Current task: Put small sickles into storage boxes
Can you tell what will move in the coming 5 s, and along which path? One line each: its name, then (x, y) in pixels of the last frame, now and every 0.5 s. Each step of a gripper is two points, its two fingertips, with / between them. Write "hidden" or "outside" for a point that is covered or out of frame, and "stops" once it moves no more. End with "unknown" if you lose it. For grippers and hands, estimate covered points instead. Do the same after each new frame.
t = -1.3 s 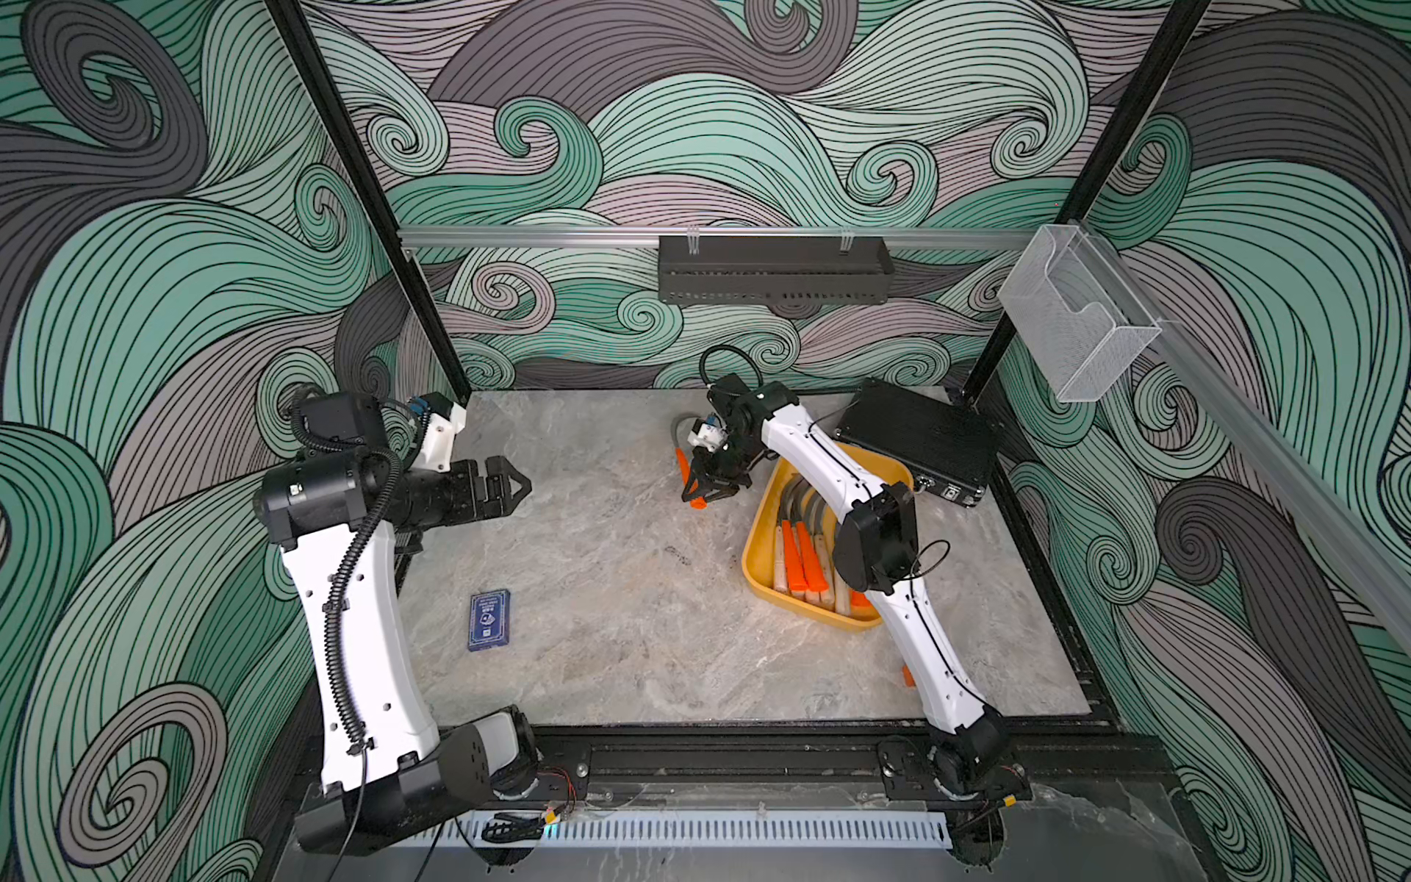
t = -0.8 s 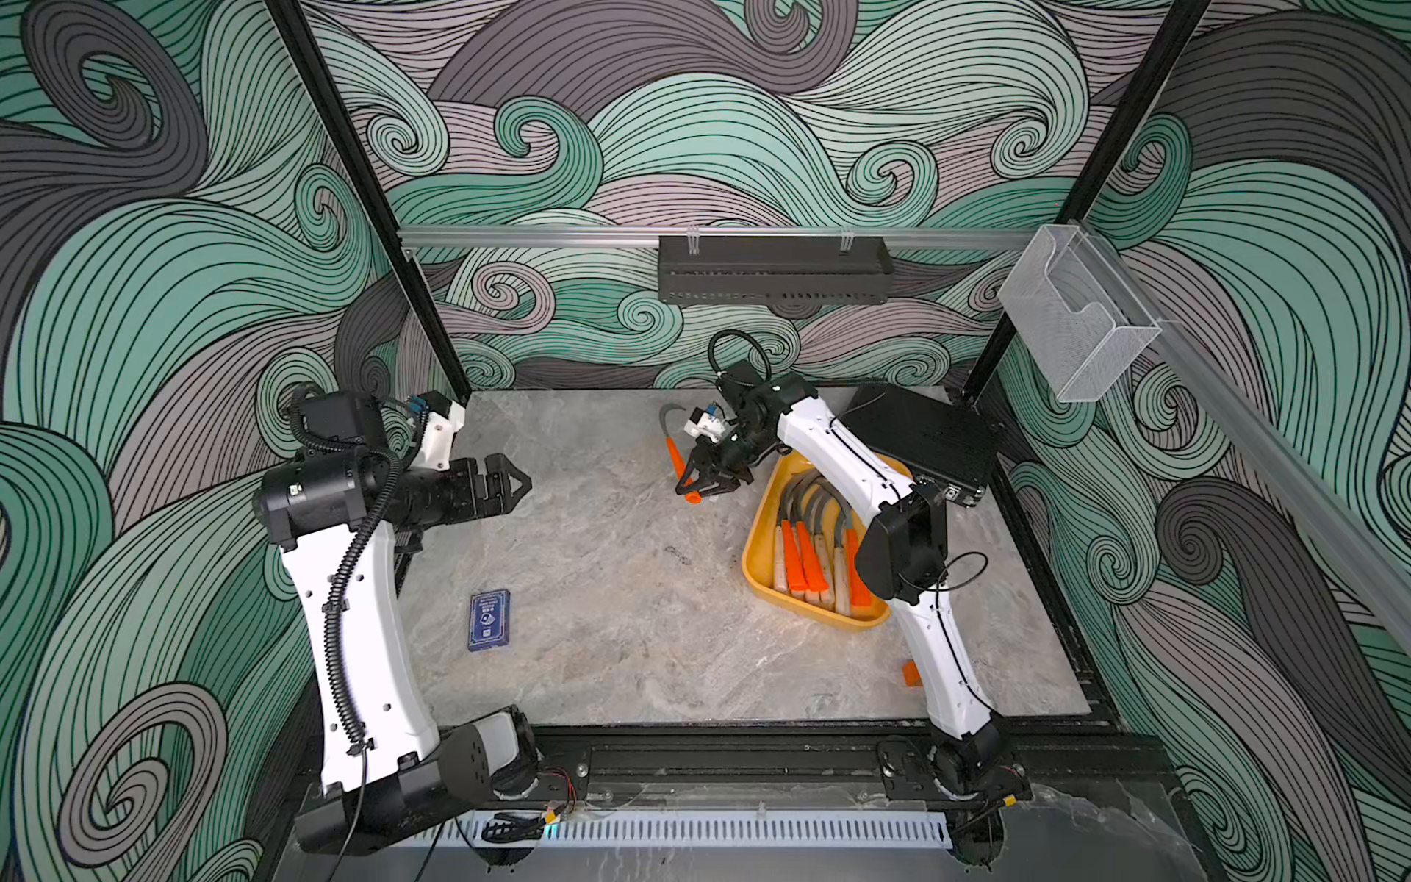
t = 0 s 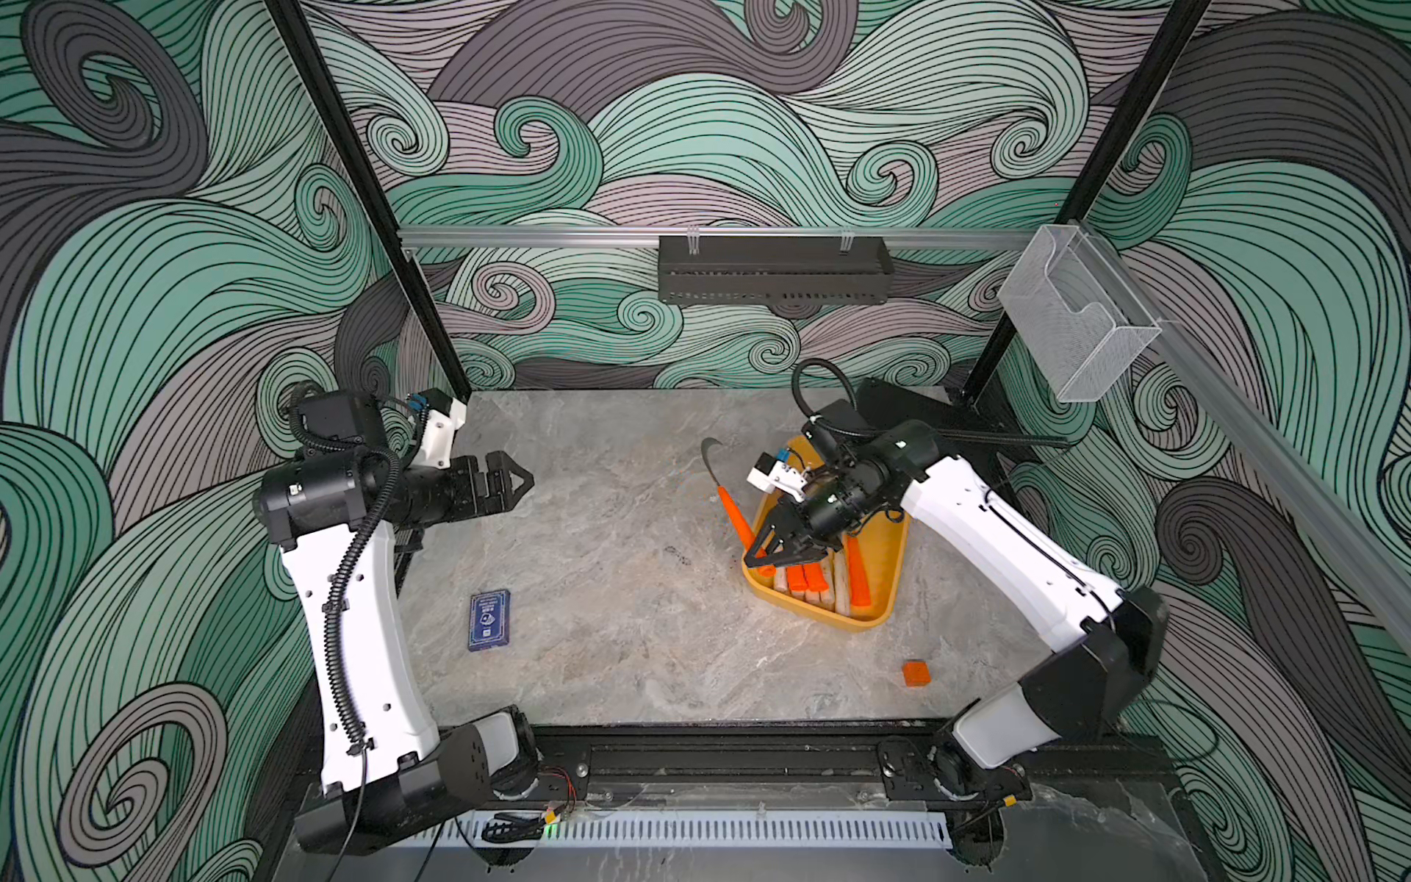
small sickle with orange handle: (730, 503) (797, 520) (813, 519) (818, 517) (810, 521) stops
robot's left gripper: (470, 494)/(529, 479) (473, 489)/(531, 475) (464, 464)/(526, 456) (458, 448)/(523, 445) (466, 470)/(530, 467) (469, 474)/(531, 471) (471, 479)/(533, 474) (472, 481)/(533, 476) (470, 478)/(532, 473) (447, 462)/(509, 444) (451, 471)/(504, 445)
robot's right gripper: (751, 563)/(761, 565) (808, 584)/(818, 586) (822, 580)/(834, 583) (823, 576)/(837, 577) (811, 567)/(826, 569) (804, 562)/(818, 564) (799, 560)/(813, 562) (793, 561)/(812, 561) (790, 556)/(816, 557) (783, 499)/(821, 498) (766, 474)/(810, 472)

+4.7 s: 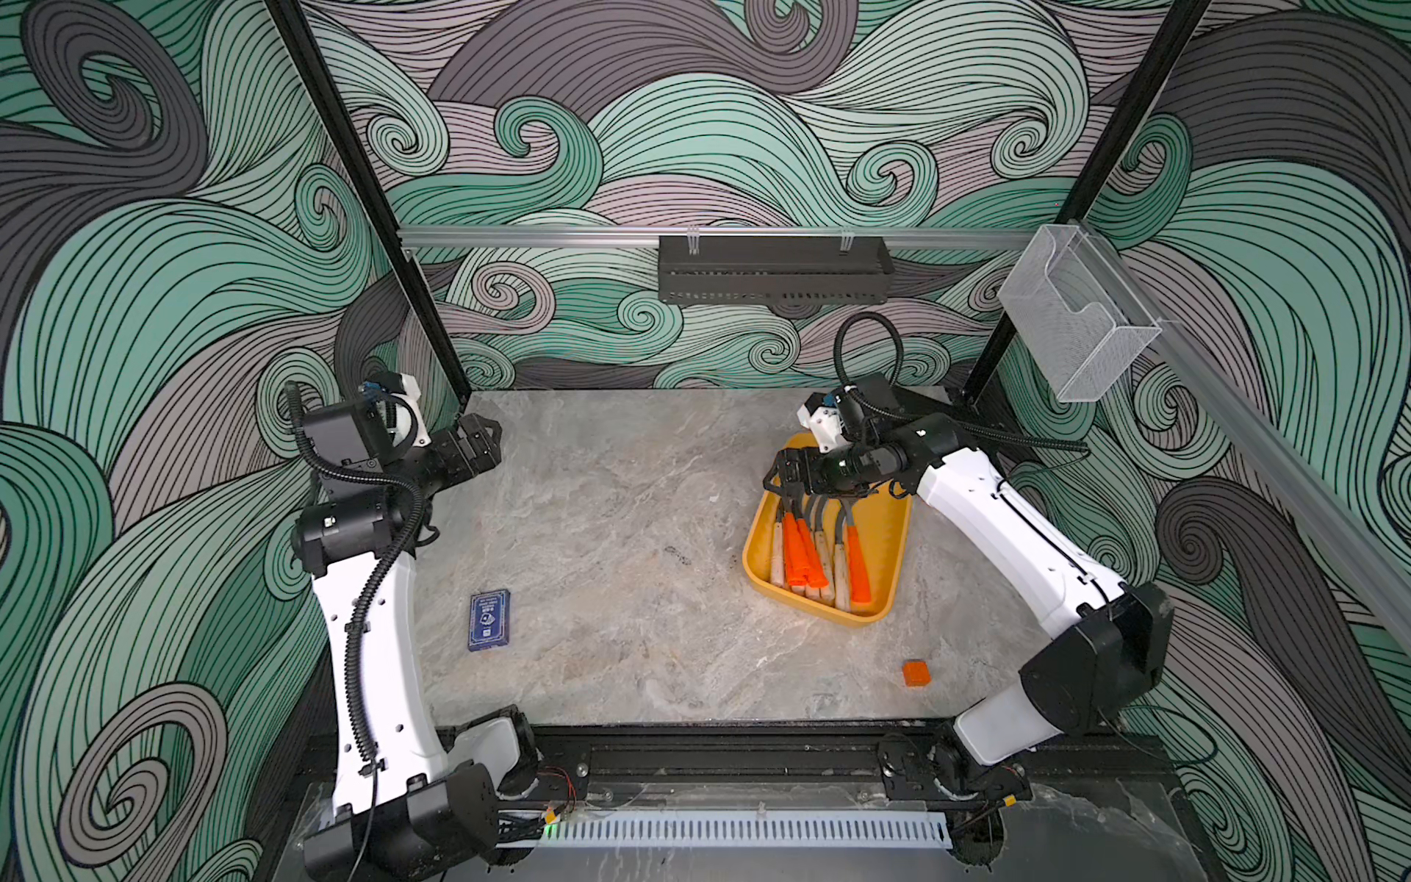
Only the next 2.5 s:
robot's left gripper: (437, 452)/(496, 427) (493, 504)/(546, 490) (508, 526)/(560, 516) (513, 513)/(565, 506) stops
robot's right gripper: (765, 484)/(812, 485) (790, 452)/(837, 442) (847, 468)/(902, 452) (869, 497)/(925, 490) (870, 510)/(921, 509) (870, 505)/(920, 504)

